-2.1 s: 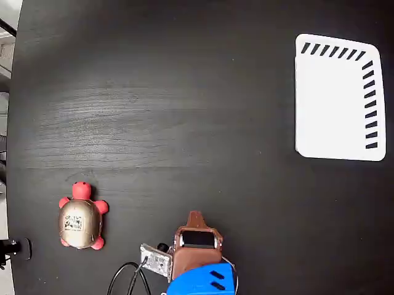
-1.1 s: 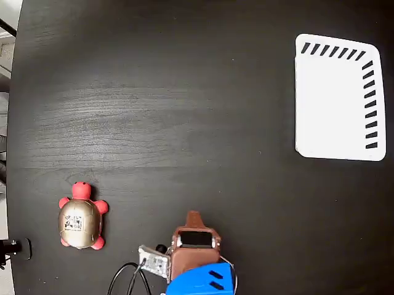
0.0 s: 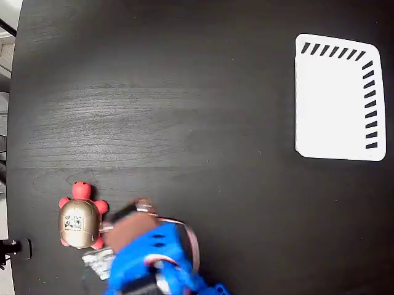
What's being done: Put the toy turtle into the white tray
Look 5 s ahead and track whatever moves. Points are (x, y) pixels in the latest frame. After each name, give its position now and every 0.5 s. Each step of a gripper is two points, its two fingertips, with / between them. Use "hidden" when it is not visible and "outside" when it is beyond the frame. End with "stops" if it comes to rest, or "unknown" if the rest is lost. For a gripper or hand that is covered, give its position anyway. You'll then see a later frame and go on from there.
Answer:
red toy turtle with gold shell: (82, 219) (82, 219) (82, 219) (82, 219) (82, 219) (82, 219) (82, 219) (83, 219) (85, 219) (88, 218) (95, 217)
brown robot gripper: (128, 209)/(131, 214) (79, 225)/(106, 242) (56, 222)/(112, 248) (48, 221)/(109, 242) (44, 222)/(110, 238) (50, 225)/(111, 235) (53, 225)/(111, 233) (58, 224)/(110, 231) (63, 224)/(109, 229) (69, 224)/(109, 227) (75, 222)/(114, 227)

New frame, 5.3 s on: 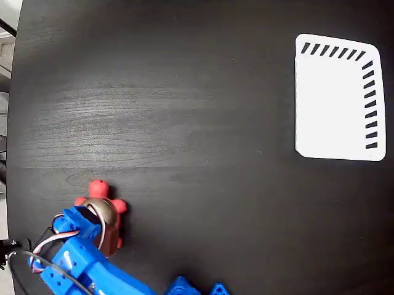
red toy turtle with gold shell: (98, 217) (115, 195) (161, 162) (241, 121) (276, 114) (311, 106) (337, 101) (335, 100) stops
brown robot gripper: (79, 221)/(117, 226) (93, 195)/(132, 213) (143, 154)/(169, 186) (234, 102)/(232, 145) (276, 96)/(266, 134) (318, 90)/(300, 122) (349, 85)/(325, 114) (360, 76)/(326, 115) (357, 79)/(329, 112) (327, 78)/(317, 97) (239, 108)/(237, 117)

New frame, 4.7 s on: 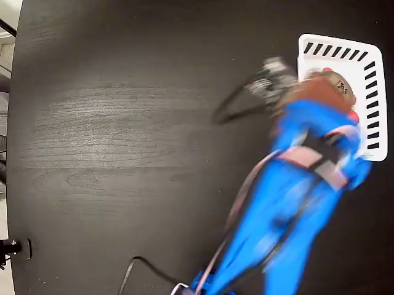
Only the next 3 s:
brown robot gripper: (315, 76)/(311, 91) (201, 124)/(201, 131) (196, 160)/(196, 165) (198, 195)/(198, 200) (198, 209)/(198, 212) stops

